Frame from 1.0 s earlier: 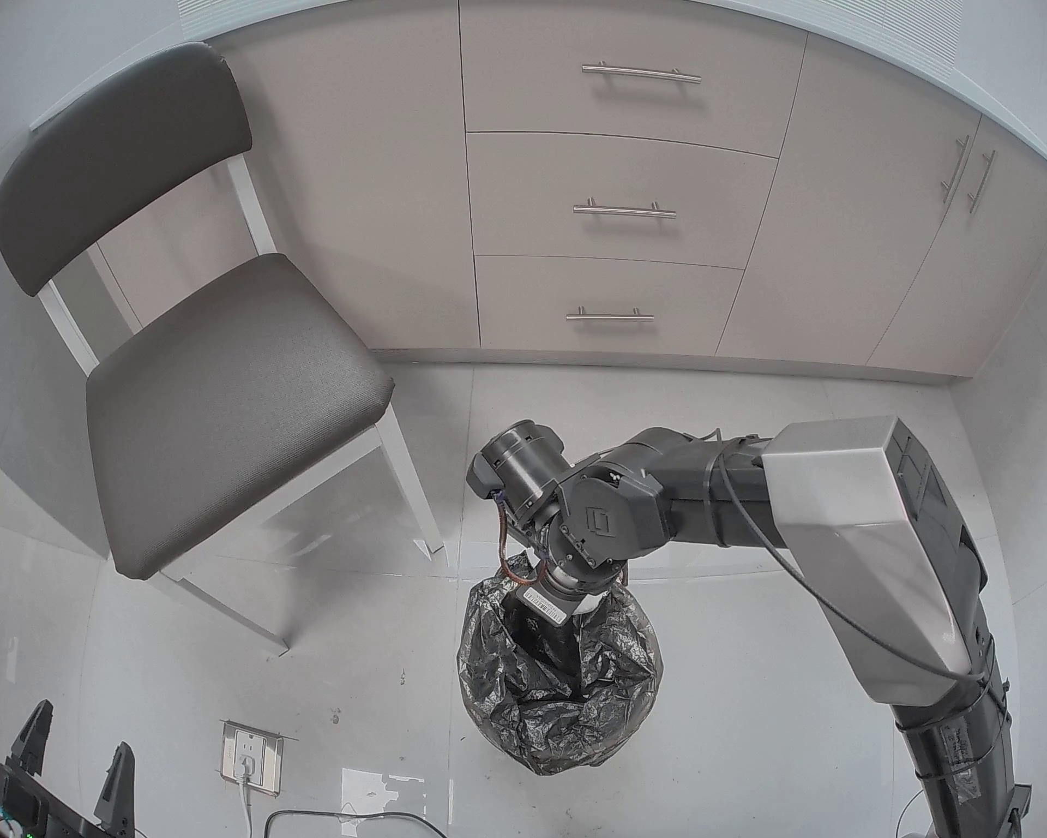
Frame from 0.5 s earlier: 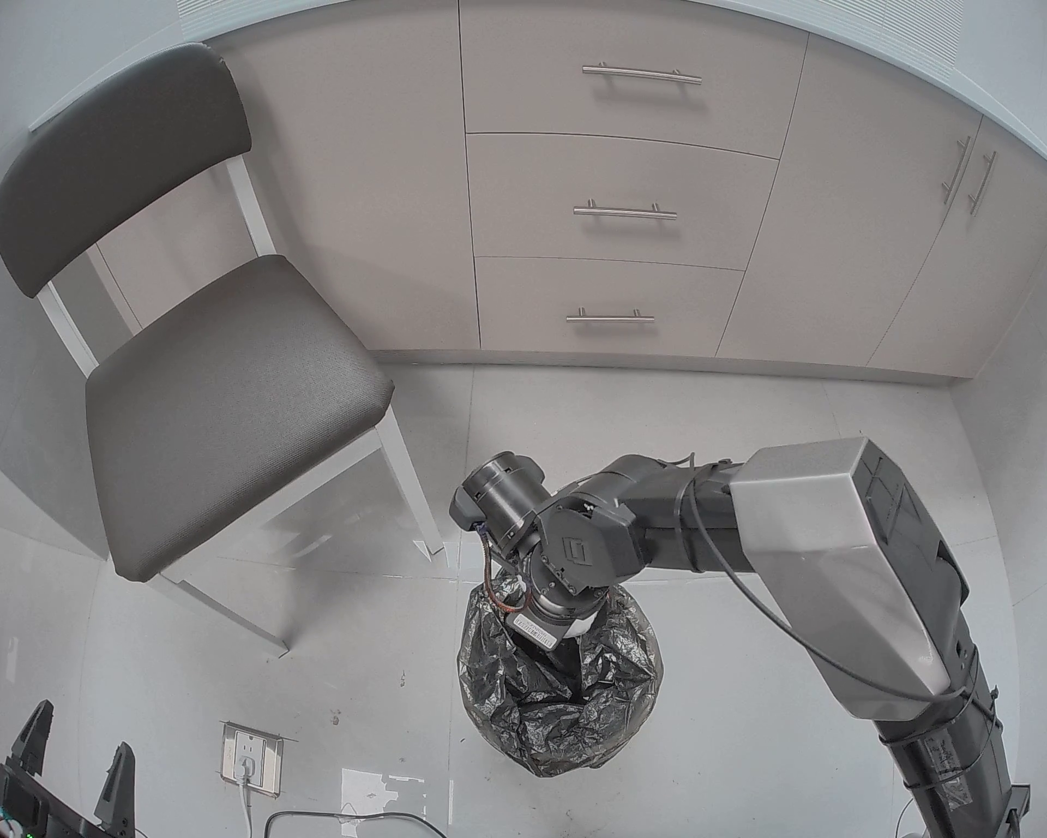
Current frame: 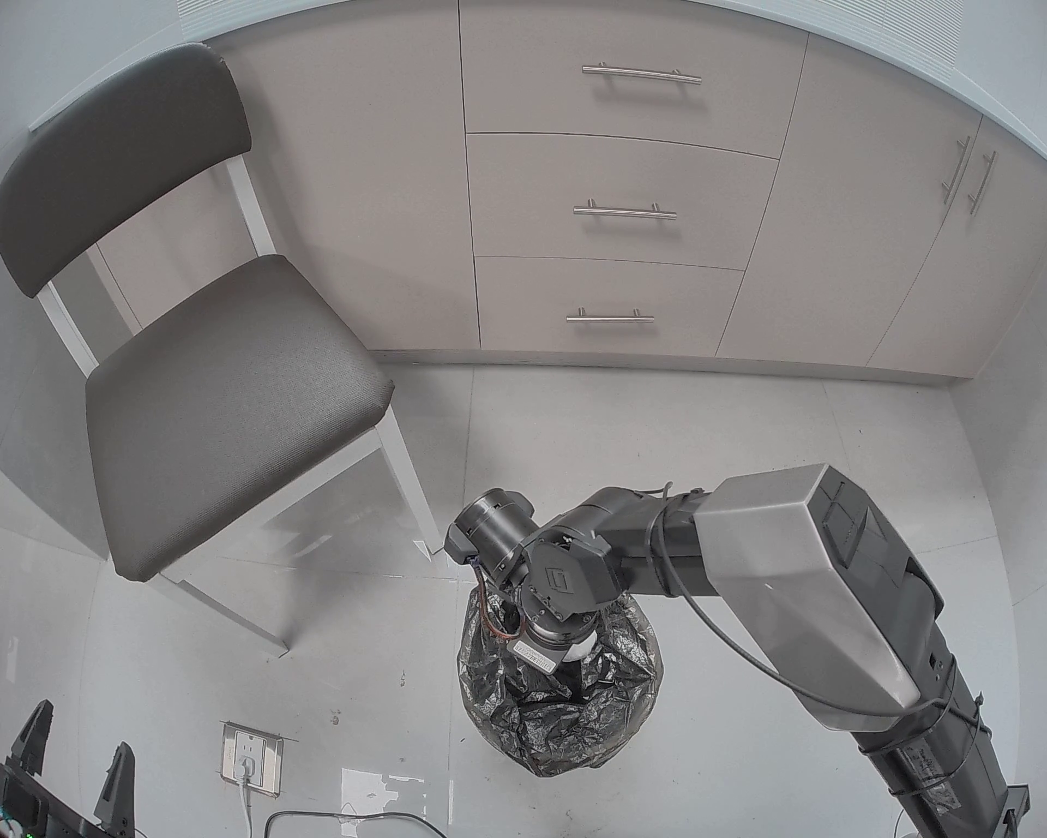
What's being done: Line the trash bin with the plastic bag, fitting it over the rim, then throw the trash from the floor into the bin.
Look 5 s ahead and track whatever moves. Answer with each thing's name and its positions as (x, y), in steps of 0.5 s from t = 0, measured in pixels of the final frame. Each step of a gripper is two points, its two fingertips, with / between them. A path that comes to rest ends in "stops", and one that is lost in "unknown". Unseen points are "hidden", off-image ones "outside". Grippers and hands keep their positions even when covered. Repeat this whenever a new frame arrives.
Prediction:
crumpled white paper: (571, 640) (569, 648) (563, 656) (543, 673) stops
robot's right gripper: (556, 630)/(566, 615) (552, 639)/(561, 625) (550, 645)/(563, 624) (533, 670)/(578, 600) (531, 670)/(575, 600) (552, 638)/(555, 634) (574, 587)/(576, 584) (793, 395)/(796, 393) outside outside outside

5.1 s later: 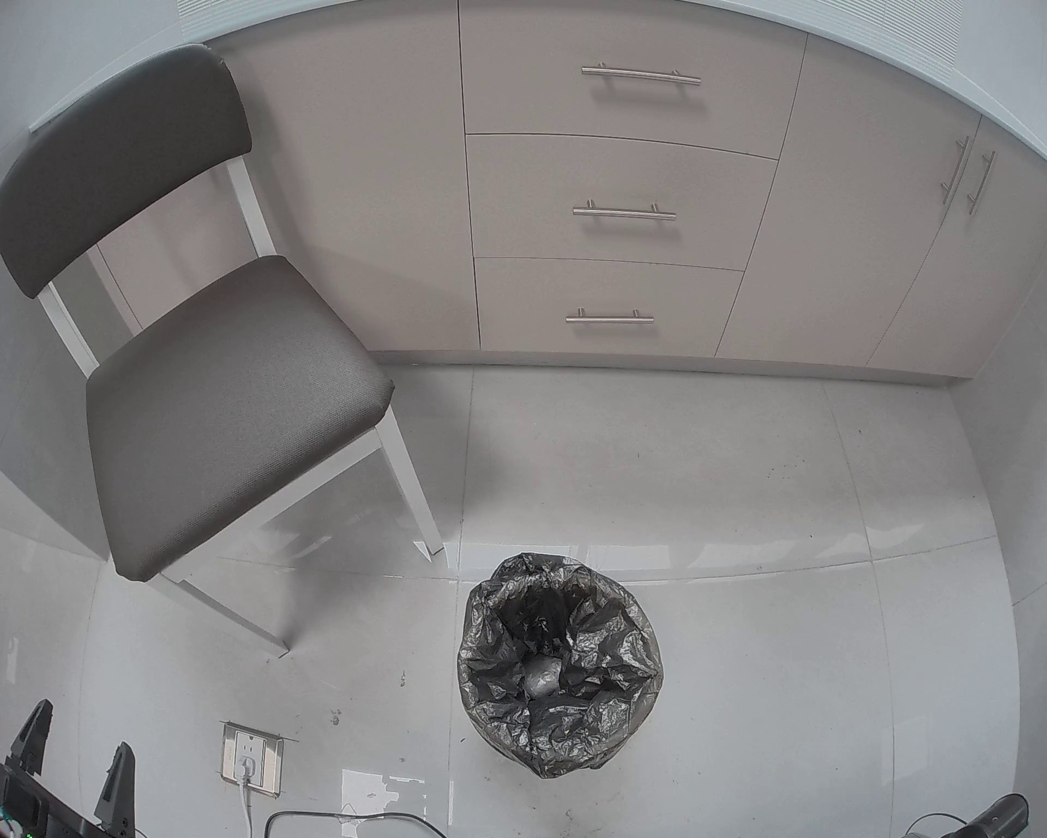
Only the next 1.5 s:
robot's right gripper: outside outside outside (1011, 690)/(1013, 688)

